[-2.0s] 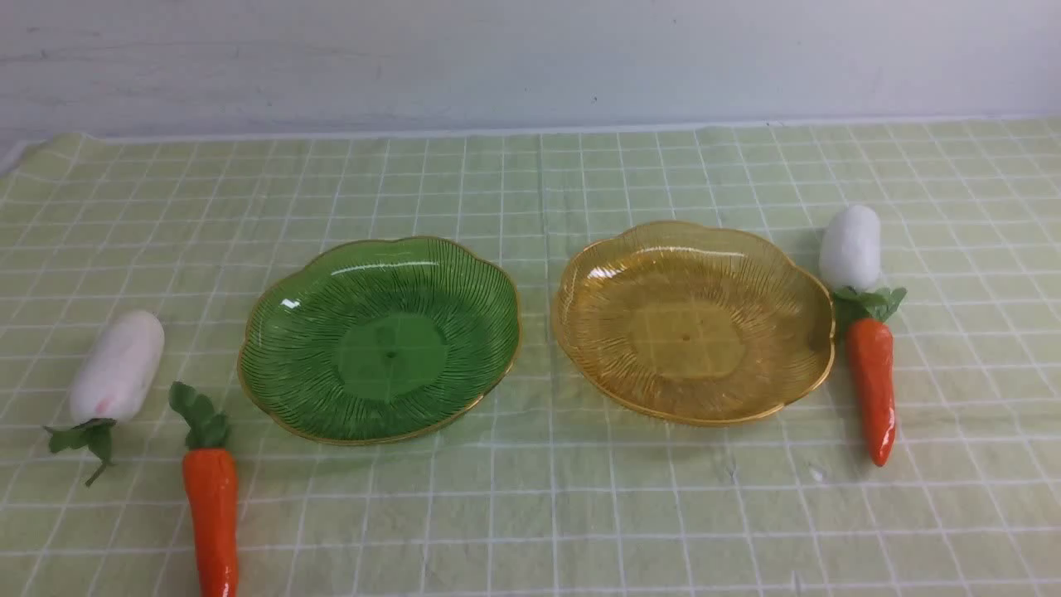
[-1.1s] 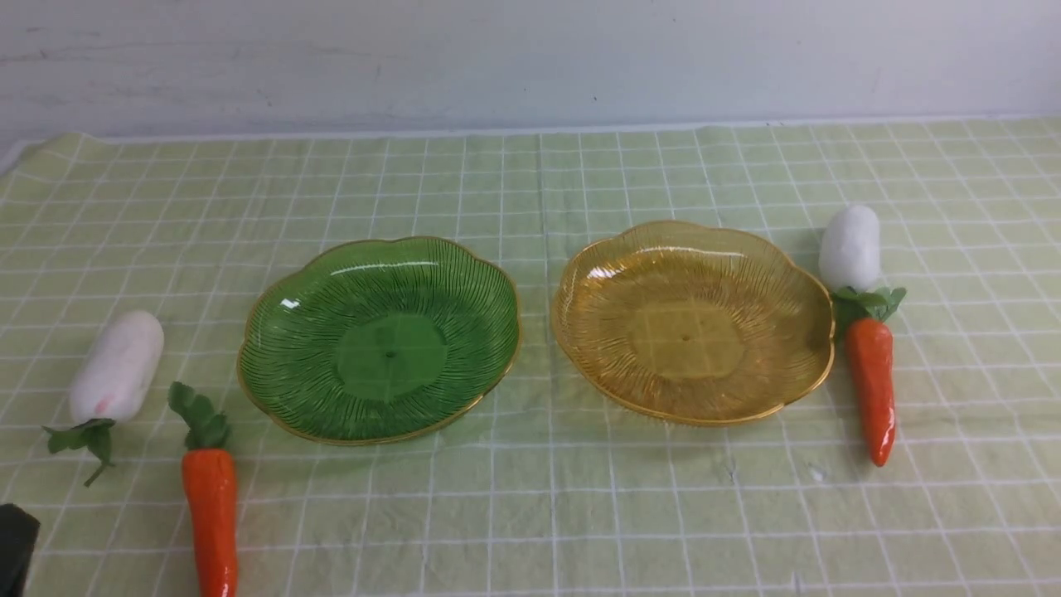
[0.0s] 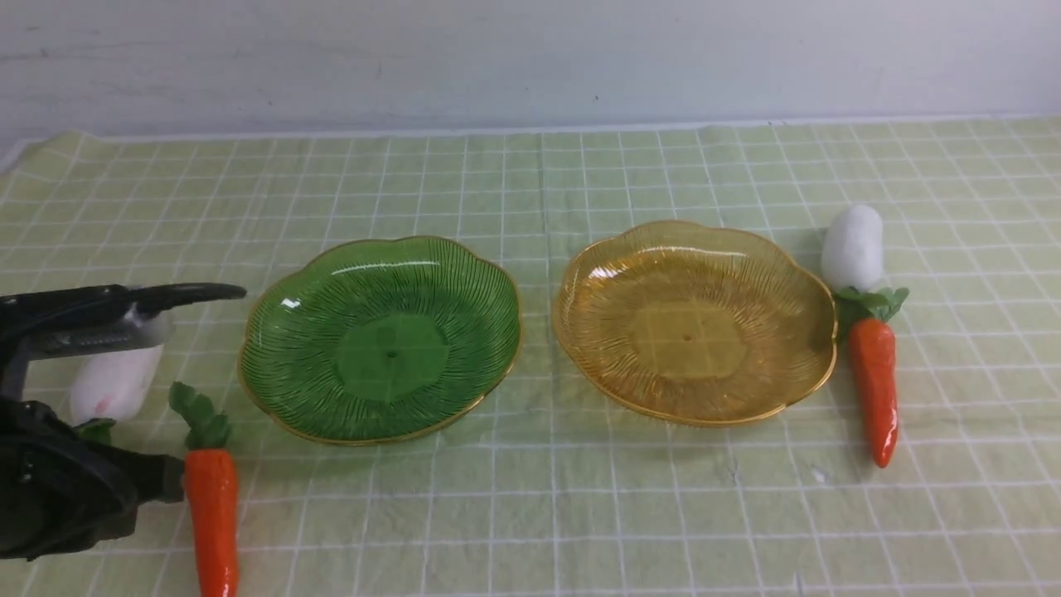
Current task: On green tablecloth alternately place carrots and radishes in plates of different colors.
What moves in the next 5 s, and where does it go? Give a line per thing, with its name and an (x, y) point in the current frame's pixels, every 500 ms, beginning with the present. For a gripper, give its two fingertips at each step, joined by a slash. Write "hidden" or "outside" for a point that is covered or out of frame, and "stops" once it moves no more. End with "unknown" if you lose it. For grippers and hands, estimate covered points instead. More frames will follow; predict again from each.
orange carrot: (211, 494) (211, 494) (211, 497) (222, 329) (310, 310) (370, 350) (413, 343) stops
orange carrot: (872, 373) (872, 373) (872, 373) (872, 373) (873, 380) (783, 340) (572, 242) (475, 315) (456, 330) stops
white radish: (113, 381) (113, 381) (113, 381) (113, 381) (113, 381) (113, 381) (113, 381) (113, 381) (110, 383) (241, 295) (562, 273)
robot's left gripper: (120, 518)/(120, 518) (169, 535)/(211, 531) (188, 567)/(248, 560) (194, 385)/(225, 382) (307, 361)/(330, 362) (296, 337)/(355, 337) (70, 280)/(70, 280) (37, 316)/(63, 311) (48, 376)/(131, 359) (143, 334)/(194, 324) (581, 295)/(632, 305)
robot's right gripper: outside (1038, 336)/(1038, 336) (1004, 342)/(1015, 344) (892, 379)/(958, 392) (859, 404)/(912, 413) (857, 383)/(883, 389) (544, 282)/(568, 283) (443, 313)/(497, 315) (563, 211)/(618, 192) (935, 113)/(942, 112) (939, 223)/(963, 228)

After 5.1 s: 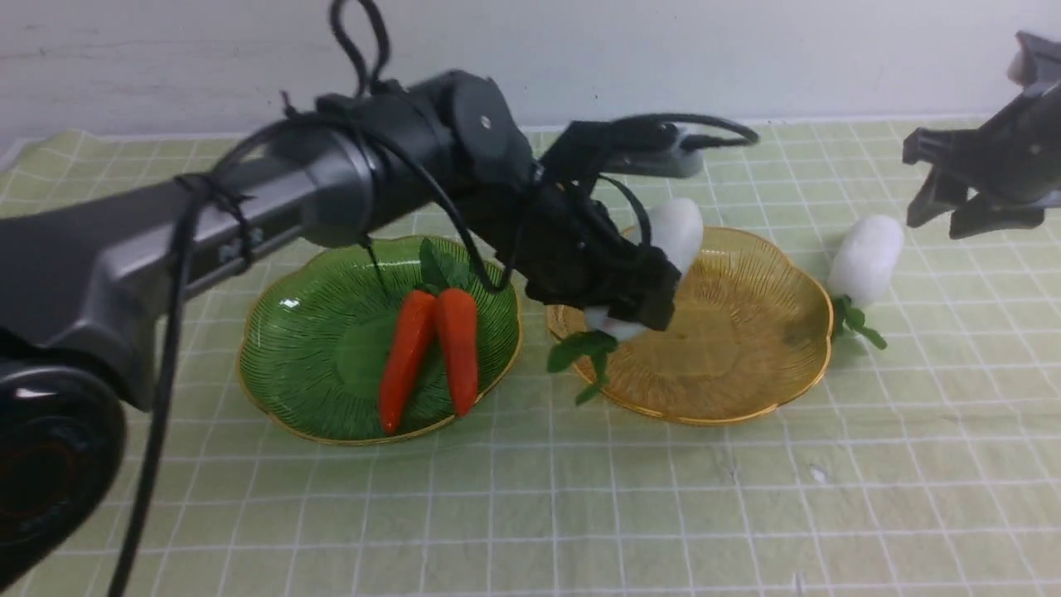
white radish: (640, 285) (650, 332) (640, 338) stops
white radish: (864, 270) (864, 274) (957, 172) (814, 268) (726, 324) stops
robot's left gripper: (614, 307)/(665, 318) (613, 322)/(678, 334) (514, 162)/(517, 163) (253, 93)/(253, 93) (7, 313)/(7, 313) outside outside outside outside (22, 543)/(22, 543) outside
robot's right gripper: (911, 219)/(950, 230) (833, 257)/(889, 284) (919, 156)/(972, 181) (747, 261)/(799, 278) (788, 144)/(838, 156) outside outside outside stops

